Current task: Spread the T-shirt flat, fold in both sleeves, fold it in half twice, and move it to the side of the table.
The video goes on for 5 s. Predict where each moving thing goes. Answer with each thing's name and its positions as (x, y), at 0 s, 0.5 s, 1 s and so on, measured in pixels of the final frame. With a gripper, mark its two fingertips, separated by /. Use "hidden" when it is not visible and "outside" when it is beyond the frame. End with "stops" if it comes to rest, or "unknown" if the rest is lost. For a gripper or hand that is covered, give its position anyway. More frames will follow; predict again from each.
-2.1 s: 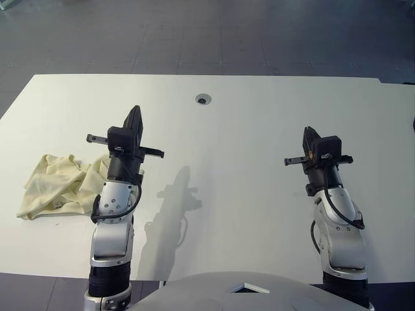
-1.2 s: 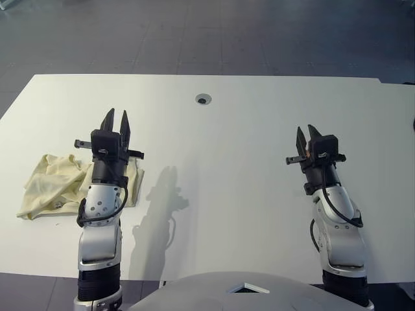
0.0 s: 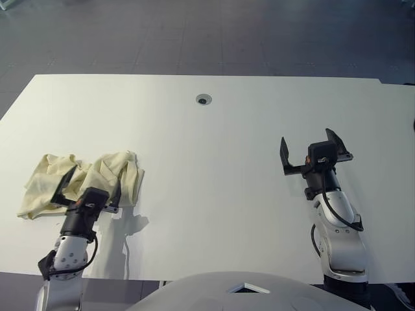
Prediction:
pale yellow T-shirt: (82, 183) (92, 182) (113, 183) (121, 179) (131, 175) (156, 167) (221, 153) (222, 152) (225, 155) stops
left gripper: (77, 165)/(119, 180) (119, 150)/(149, 172) (174, 105)/(200, 135) (26, 146)/(72, 167) (38, 156)/(76, 182) (92, 151)/(118, 179) (166, 137)/(189, 162) (173, 132)/(191, 159) (176, 119)/(193, 148) (158, 117)/(178, 152) (158, 128)/(178, 161)
right gripper: (283, 137)/(326, 128) (283, 135)/(327, 126) (283, 130)/(327, 121) (286, 138)/(328, 131) (286, 140)/(328, 132) (282, 138)/(325, 129) (271, 137)/(309, 120) (263, 151)/(290, 130) (269, 164)/(293, 139) (259, 162)/(286, 133) (249, 185)/(252, 162)

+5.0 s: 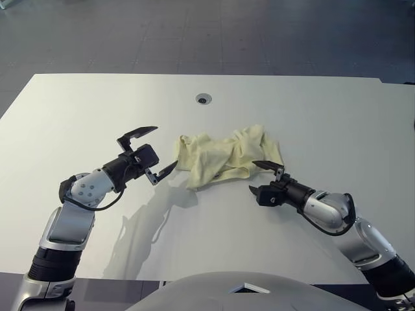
pale yellow T-shirt: (227, 156) (227, 156) (228, 153) (233, 143) (238, 131) (239, 129) (239, 130) (233, 127) (230, 78) (220, 67) (219, 62)
left gripper: (158, 128)/(178, 161) (156, 128)/(176, 160) (152, 114)/(175, 150) (174, 96)/(195, 141) (206, 89)/(219, 139) (219, 101)/(224, 134) (226, 121)/(226, 128) (217, 95)/(217, 98) (187, 1)/(188, 3) (172, 0)/(173, 0) (172, 2)/(173, 2)
right gripper: (249, 186)/(252, 162) (246, 175)/(245, 163) (244, 142)/(243, 138) (250, 100)/(250, 96) (261, 68)/(262, 64) (263, 64)/(264, 60) (261, 66)/(263, 62) (269, 65)/(271, 61) (281, 0)/(282, 0) (266, 0)/(268, 0) (262, 0)/(264, 0)

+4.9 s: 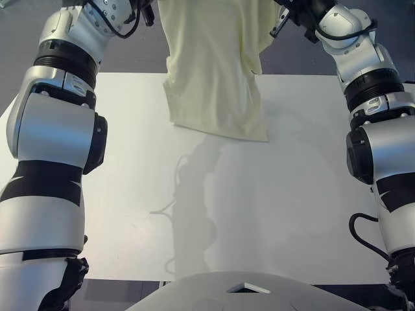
pale yellow T-shirt: (217, 62) (224, 64) (218, 114) (225, 162) (236, 210) (234, 201) (233, 192) (231, 183) (229, 181) (228, 178) (226, 176)
left gripper: (169, 0)/(170, 0) (184, 9)/(184, 12) (188, 119)/(188, 122) (187, 172)/(186, 184) (185, 211)/(183, 233) (180, 174)/(182, 199) (176, 136)/(180, 165) (172, 99)/(179, 132) (162, 104)/(176, 136) (153, 110)/(172, 141) (143, 115)/(169, 145)
right gripper: (263, 0)/(265, 0) (259, 0)/(261, 0) (257, 117)/(257, 115) (268, 189)/(266, 180) (283, 250)/(277, 232) (275, 209)/(274, 187) (266, 168)/(272, 142) (257, 128)/(269, 97) (238, 151)/(250, 119) (219, 175)/(230, 141) (200, 198)/(211, 164)

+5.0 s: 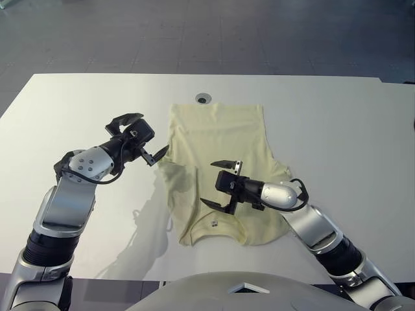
left gripper: (143, 115)/(169, 145) (139, 110)/(167, 139) (158, 126)/(187, 153) (176, 150)/(199, 171) (179, 158)/(200, 176) (186, 168)/(198, 179) (183, 167)/(185, 169) (162, 161)/(164, 163) (146, 180)/(147, 182) (128, 198)/(136, 200) (117, 196)/(138, 195)
right gripper: (200, 198)/(211, 164) (189, 197)/(199, 161) (208, 183)/(224, 145) (240, 178)/(260, 147) (241, 178)/(261, 148) (242, 179)/(262, 148) (242, 179)/(263, 149) (245, 183)/(265, 153) (248, 186)/(268, 158) (251, 189)/(270, 160) (253, 189)/(272, 159)

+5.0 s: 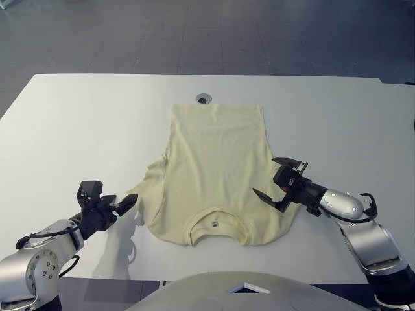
left gripper: (117, 196)/(138, 195) (126, 190)/(141, 192) (132, 188)/(139, 189) (146, 177)/(148, 179) (173, 175)/(177, 177) (186, 183)/(193, 188) (169, 168)/(185, 182) (145, 146)/(172, 172) (144, 176)/(160, 209) (155, 196)/(160, 233) (168, 199)/(170, 230)
right gripper: (253, 189)/(272, 159) (263, 178)/(286, 151) (286, 184)/(313, 168) (294, 197)/(310, 192) (292, 192)/(299, 191) (283, 186)/(288, 184) (277, 176)/(286, 168) (271, 164)/(286, 149) (287, 196)/(298, 168) (287, 216)/(290, 183) (278, 221)/(275, 189)

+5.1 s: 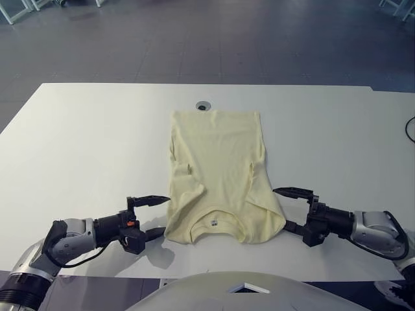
pale yellow T-shirt: (220, 179) (220, 179) (220, 179) (220, 179) (217, 174) (216, 161) (219, 183) (217, 197) (213, 179) (213, 173) (213, 170)
left gripper: (171, 199)/(172, 229) (171, 212)/(171, 225) (172, 216)/(172, 224) (173, 218)/(172, 221) (171, 207)/(170, 209) (165, 184)/(165, 187) (164, 212)/(164, 215) (160, 218)/(160, 221) (161, 164)/(161, 166) (164, 151)/(164, 153) (166, 148)/(166, 150)
right gripper: (277, 222)/(272, 190) (274, 219)/(267, 205) (270, 217)/(266, 210) (266, 213)/(265, 210) (265, 194)/(263, 191) (261, 166)/(259, 164) (270, 202)/(268, 200) (274, 204)/(272, 201) (262, 156)/(260, 154) (257, 141)/(256, 138) (256, 137)/(255, 134)

